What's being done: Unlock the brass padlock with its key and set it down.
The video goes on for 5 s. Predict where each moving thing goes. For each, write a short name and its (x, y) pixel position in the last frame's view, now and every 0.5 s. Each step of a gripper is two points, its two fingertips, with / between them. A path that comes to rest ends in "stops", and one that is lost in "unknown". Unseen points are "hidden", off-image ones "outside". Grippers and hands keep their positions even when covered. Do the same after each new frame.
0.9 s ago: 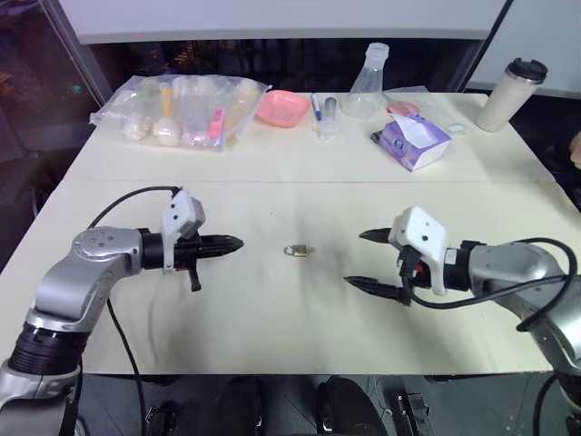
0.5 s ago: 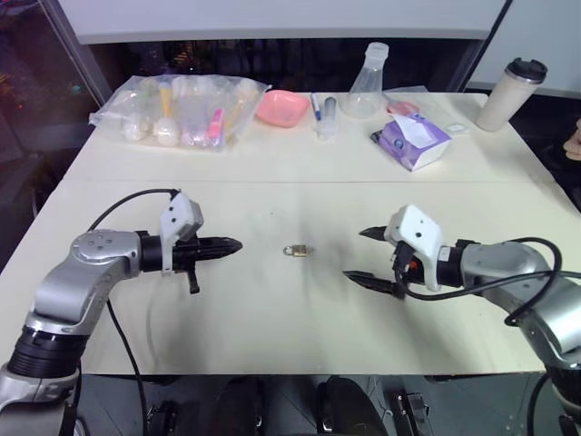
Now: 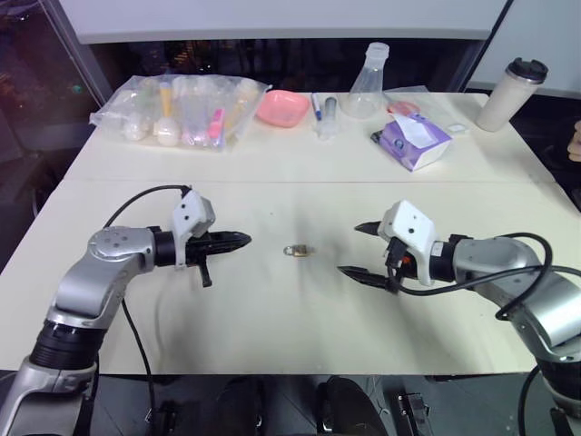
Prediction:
brass padlock: (296, 251) (296, 251) (296, 251) (300, 249) (297, 236) (293, 223) (293, 224) (298, 226) (296, 226) (295, 223) (294, 220)
small silver key: (310, 250) (310, 250) (310, 250) (313, 249) (310, 236) (307, 223) (306, 225) (310, 228) (310, 227) hidden hidden
left gripper: (251, 237)/(251, 240) (281, 234)/(290, 267) (293, 235)/(300, 269) (304, 242)/(307, 258) (302, 231)/(304, 243) (299, 219)/(300, 230) (297, 220)/(299, 233) (304, 222)/(304, 234) (301, 222)/(301, 235) (301, 218)/(300, 231) (300, 213)/(298, 227)
right gripper: (354, 228)/(337, 267) (359, 230)/(340, 268) (365, 230)/(344, 268) (364, 227)/(342, 265) (335, 211)/(321, 251) (305, 198)/(301, 238) (302, 222)/(302, 227) (308, 225)/(308, 230) (300, 203)/(305, 240) (295, 212)/(301, 232) (292, 217)/(298, 226)

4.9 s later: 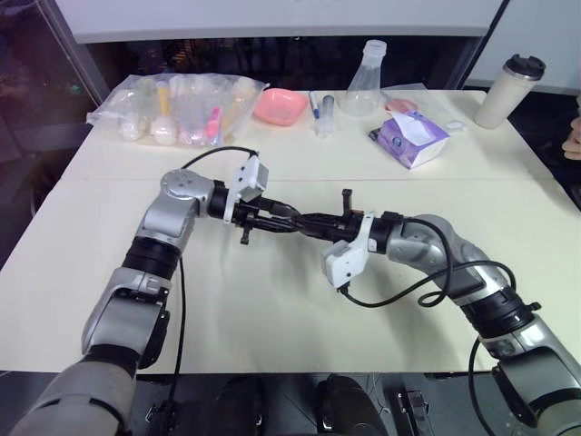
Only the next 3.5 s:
brass padlock: (294, 221) (292, 219) (291, 217) (290, 216) (290, 216) (295, 215) (300, 224) (301, 233)
left gripper: (301, 215)/(300, 228) (293, 206)/(293, 221) (285, 197)/(286, 214) (283, 206)/(283, 210) (280, 210)/(280, 213) (268, 216)/(268, 218) (259, 218)/(259, 221) (261, 217)/(261, 220)
right gripper: (292, 218)/(298, 227) (291, 215)/(297, 224) (291, 212)/(295, 221) (290, 212)/(295, 221) (290, 212)/(295, 221) (294, 212)/(299, 221) (298, 213)/(301, 233) (301, 211)/(302, 248)

